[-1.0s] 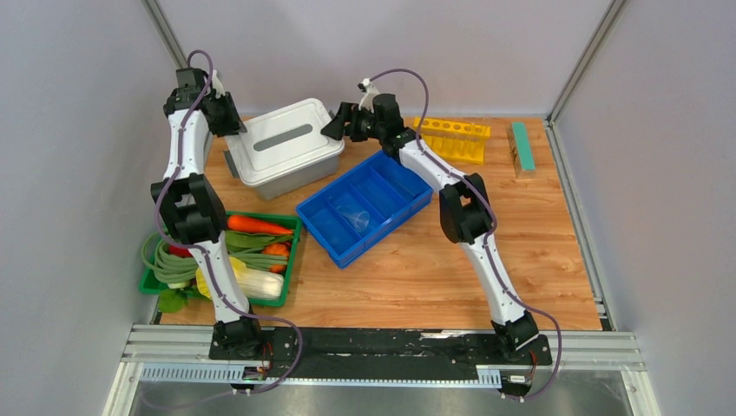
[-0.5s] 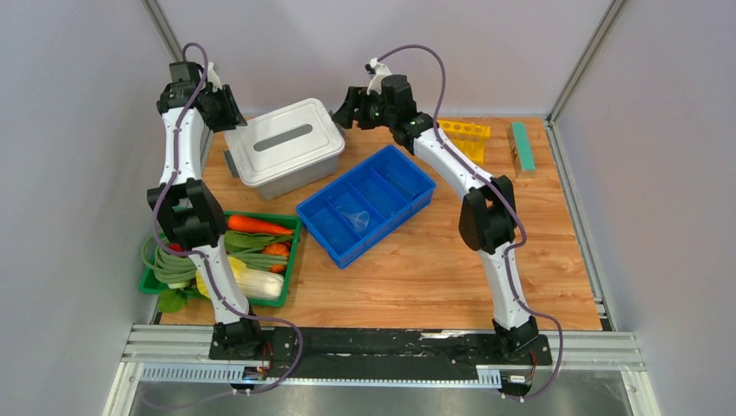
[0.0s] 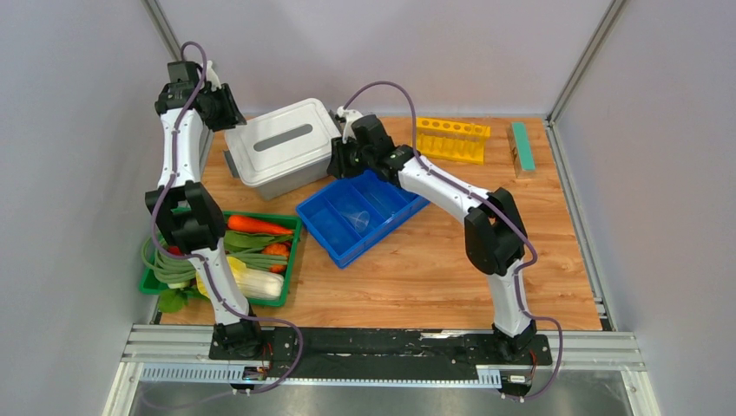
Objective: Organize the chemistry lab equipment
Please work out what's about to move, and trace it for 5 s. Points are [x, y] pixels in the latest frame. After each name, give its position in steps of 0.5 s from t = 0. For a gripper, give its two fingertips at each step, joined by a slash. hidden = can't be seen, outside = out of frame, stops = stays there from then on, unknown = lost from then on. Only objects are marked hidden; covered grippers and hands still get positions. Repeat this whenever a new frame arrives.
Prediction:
robot's left gripper: [236, 125]/[245, 122] [232, 122]/[241, 119] [233, 126]/[242, 123] [234, 130]/[243, 127] [240, 142]/[249, 138] [241, 142]/[250, 139] [241, 142]/[250, 140] [241, 142]/[249, 140] [241, 142]/[249, 140] [242, 142]/[249, 140] [240, 138]/[252, 134]
robot's right gripper: [331, 169]/[338, 167] [319, 172]/[325, 170] [310, 161]/[315, 159] [307, 161]/[314, 159] [321, 134]/[346, 132] [328, 120]/[350, 121] [321, 125]/[340, 129] [325, 128]/[335, 127] stops

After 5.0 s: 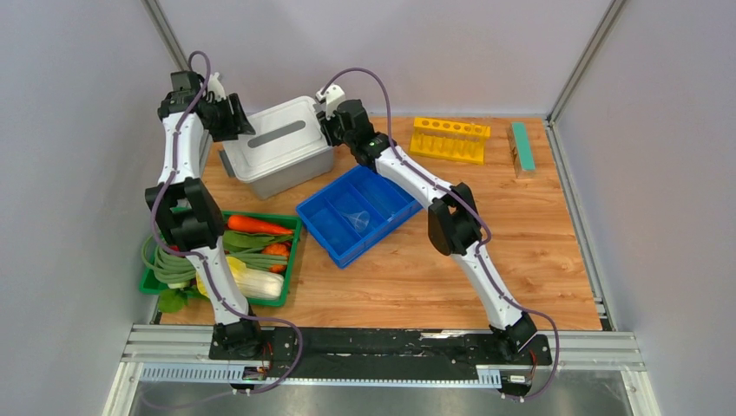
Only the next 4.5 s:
robot's left gripper: [239, 137]/[254, 132] [205, 162]/[220, 148] [221, 163]/[231, 149] [230, 165]/[238, 151] [229, 159]/[240, 150] [229, 156]/[240, 151] [220, 161]/[240, 153] [229, 123]/[250, 116] [308, 135]/[325, 143] [311, 181]/[328, 192]
robot's right gripper: [324, 131]/[331, 126] [324, 131]/[332, 127] [324, 130]/[332, 127] [324, 130]/[332, 127] [324, 130]/[332, 127] [327, 128]/[332, 126] [320, 136]/[337, 129] [332, 130]/[361, 120] [410, 153]/[447, 151] [436, 202]/[470, 202]

